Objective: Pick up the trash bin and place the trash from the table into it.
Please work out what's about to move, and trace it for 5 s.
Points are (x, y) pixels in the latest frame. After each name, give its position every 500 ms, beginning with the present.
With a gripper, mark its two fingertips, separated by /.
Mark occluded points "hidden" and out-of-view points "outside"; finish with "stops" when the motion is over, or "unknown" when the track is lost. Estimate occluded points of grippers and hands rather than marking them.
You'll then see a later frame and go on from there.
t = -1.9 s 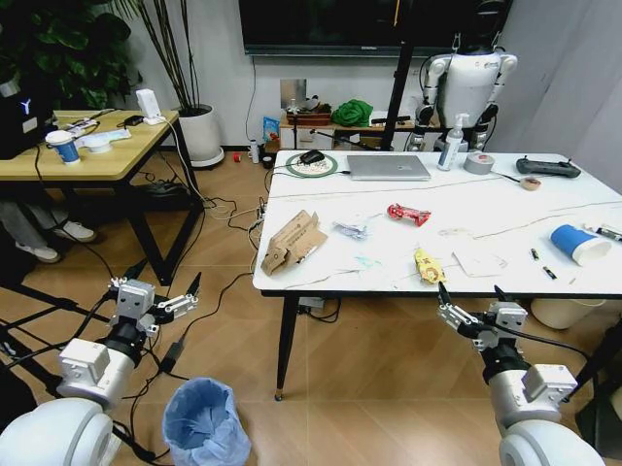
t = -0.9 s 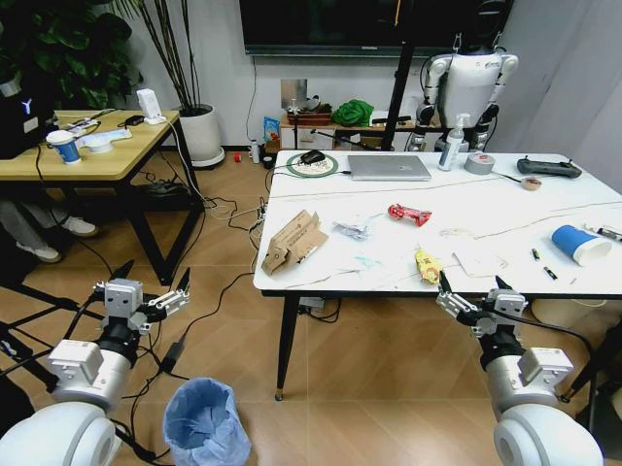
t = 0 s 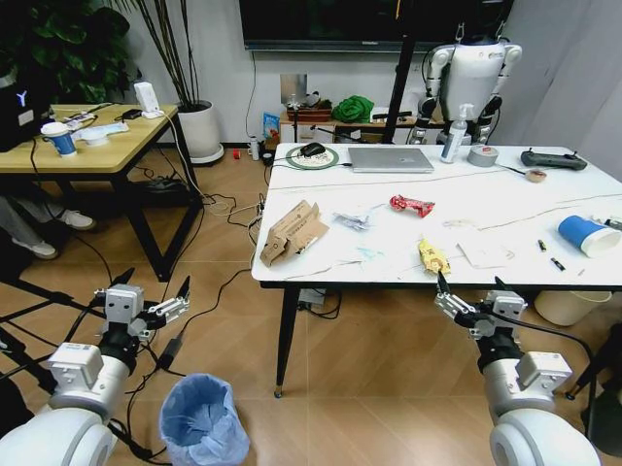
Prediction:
trash bin with blue liner: (204, 421) (202, 419) (201, 417) (199, 414) (197, 412) (194, 410) (192, 407) (191, 405) (188, 402) (186, 399) (183, 397)
white tissue with blue stain: (369, 255) (371, 249) (373, 243) (375, 236) (377, 229) (379, 221) (381, 213) (383, 205) (385, 197) (388, 188) (390, 179)
crumpled brown cardboard: (293, 233) (293, 226) (293, 219) (293, 211) (292, 204) (292, 196) (292, 188) (291, 180) (291, 170) (290, 162) (290, 152)
robot's right gripper: (492, 280)/(443, 276) (490, 280)/(442, 277) (476, 288)/(430, 285) (472, 289)/(427, 285) (467, 290)/(423, 286) (466, 291)/(422, 287) (461, 291)/(418, 286) (456, 293)/(415, 288) (454, 293)/(412, 289) stops

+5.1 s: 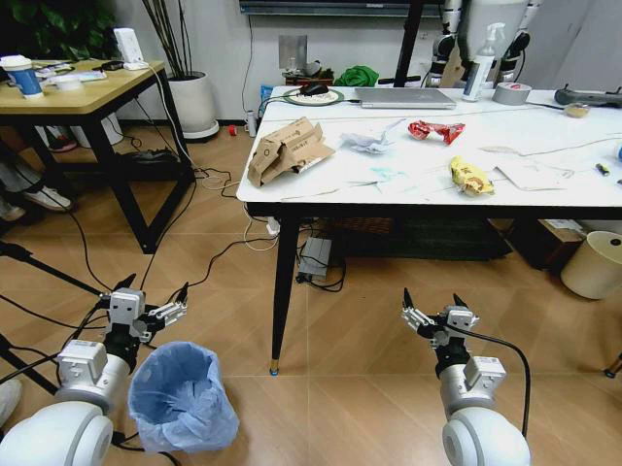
trash bin with blue liner: (183, 396) (181, 393) (178, 390) (176, 388) (174, 385) stops
white tissue with blue stain: (391, 177) (393, 166) (396, 155) (398, 144) (401, 133) (402, 126) stops
crumpled brown cardboard: (290, 150) (289, 140) (288, 129) (287, 117) (286, 106) (286, 97) stops
robot's left gripper: (137, 278)/(185, 285) (137, 278)/(184, 285) (139, 276)/(186, 282) (147, 280)/(192, 287) (153, 285)/(198, 291) (144, 307)/(189, 312) (117, 354)/(161, 356) (102, 337)/(144, 338) (103, 355)/(143, 357) (106, 369)/(145, 371) (112, 373)/(150, 374)
robot's right gripper: (450, 296)/(408, 292) (453, 297)/(411, 293) (449, 304)/(409, 300) (457, 298)/(416, 294) (450, 298)/(410, 293) (449, 298)/(409, 292) (447, 300)/(409, 294) (451, 303)/(414, 295) (442, 307)/(406, 300) (435, 310)/(399, 302) (432, 309)/(397, 302)

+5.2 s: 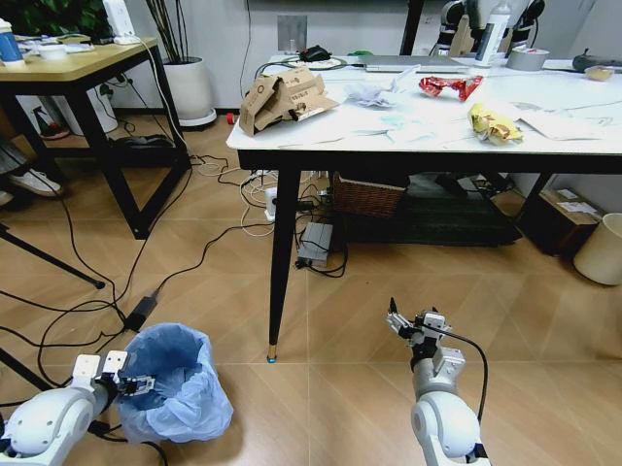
trash bin with blue liner: (172, 382) (172, 382) (172, 382) (172, 383) (172, 384) (178, 383) (191, 376) (211, 373) (243, 380) (261, 385) (266, 388)
robot's left gripper: (116, 374)/(154, 376) (113, 374)/(151, 376) (107, 376)/(145, 376) (119, 377)/(141, 377) (129, 378)/(130, 378) (134, 375)/(135, 375) (154, 355)/(154, 355) (166, 350)/(166, 350) (194, 352)/(194, 352) (210, 376)/(210, 376) (211, 368)/(211, 368)
robot's right gripper: (430, 309)/(395, 302) (430, 309)/(395, 302) (429, 312)/(394, 304) (431, 312)/(395, 305) (432, 312)/(396, 304) (430, 313)/(395, 305) (439, 312)/(402, 304) (450, 312)/(412, 305) (467, 312)/(427, 305) (482, 317)/(438, 308) (489, 316)/(443, 307)

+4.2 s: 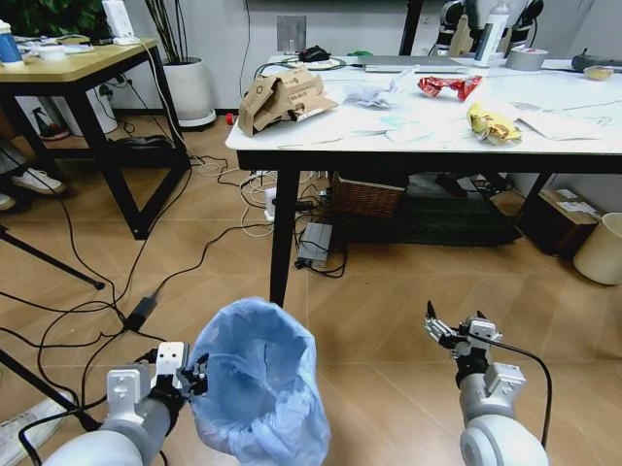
trash bin with blue liner: (259, 383) (263, 386) (268, 389) (272, 389) (277, 382) (279, 380) (280, 382) (284, 390) (287, 395) stops
white tissue with blue stain: (402, 126) (401, 133) (399, 141) (397, 149) (394, 160) (391, 171) (389, 181) (386, 190) (384, 199) (382, 207) (380, 215)
crumpled brown cardboard: (286, 100) (286, 107) (286, 114) (287, 122) (288, 133) (289, 144) (289, 154) (290, 164) (291, 174) (291, 182) (291, 190)
robot's left gripper: (206, 357)/(206, 357) (212, 376)/(212, 376) (213, 375)/(213, 375) (220, 364)/(220, 364) (223, 354)/(224, 354) (227, 354)/(227, 354) (226, 354)/(226, 354) (229, 362)/(229, 361) (233, 370)/(234, 370) stops
robot's right gripper: (475, 313)/(432, 305) (482, 318)/(438, 309) (492, 312)/(445, 302) (488, 307)/(440, 299) (479, 305)/(433, 299) (482, 307)/(435, 301) (485, 305)/(437, 298) stops

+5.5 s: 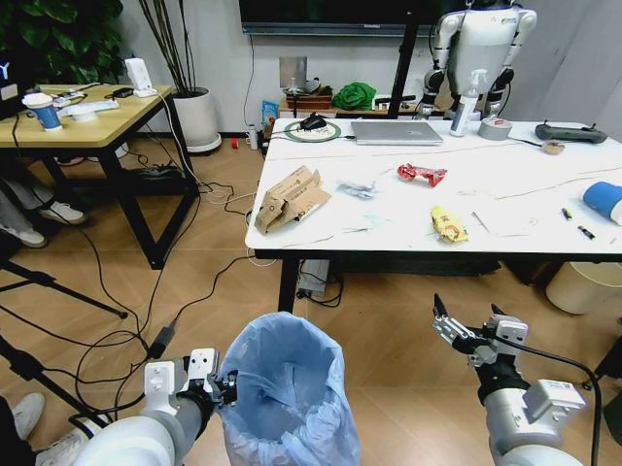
trash bin with blue liner: (289, 399) (287, 401) (286, 401) (286, 400) (286, 403) (275, 397) (272, 398) (271, 399) (272, 396) (276, 391) (276, 389)
white tissue with blue stain: (377, 223) (375, 231) (373, 238) (372, 243) (370, 249) (369, 251) (369, 251) (369, 250) (368, 250) (365, 250) (349, 243)
crumpled brown cardboard: (292, 198) (292, 206) (293, 214) (293, 220) (293, 227) stops
robot's left gripper: (235, 373)/(235, 373) (233, 377)/(234, 376) (232, 378)/(232, 378) (231, 375)/(231, 375) (230, 380)/(231, 380) (220, 374)/(220, 374) (221, 373)/(221, 373) (218, 380)/(219, 380) (219, 376)/(220, 376) (223, 371)/(223, 371) (223, 371)/(223, 371)
robot's right gripper: (488, 306)/(440, 299) (492, 302)/(443, 294) (491, 298)/(443, 291) (485, 296)/(439, 290) (482, 291)/(437, 284) (477, 268)/(432, 265) (457, 247)/(417, 245) (392, 240)/(357, 239) (381, 248)/(353, 245) (376, 245)/(365, 246) (369, 242)/(368, 242)

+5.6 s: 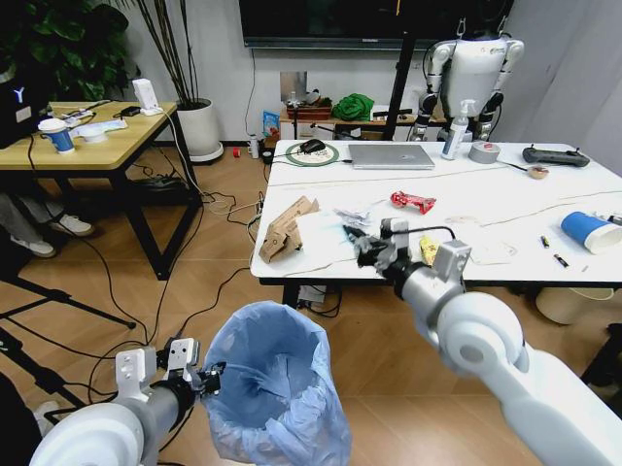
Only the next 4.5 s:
white tissue with blue stain: (328, 234) (281, 289) (262, 336) (272, 381) (275, 390) (274, 389) stops
robot's right gripper: (345, 230)/(345, 230) (300, 270)/(300, 270) (284, 308)/(278, 314) (319, 274)/(292, 292) (329, 249)/(292, 251) (298, 255)/(264, 245) (302, 254)/(270, 240) (293, 249)/(266, 237) (287, 244)/(278, 240) (282, 230)/(282, 230)

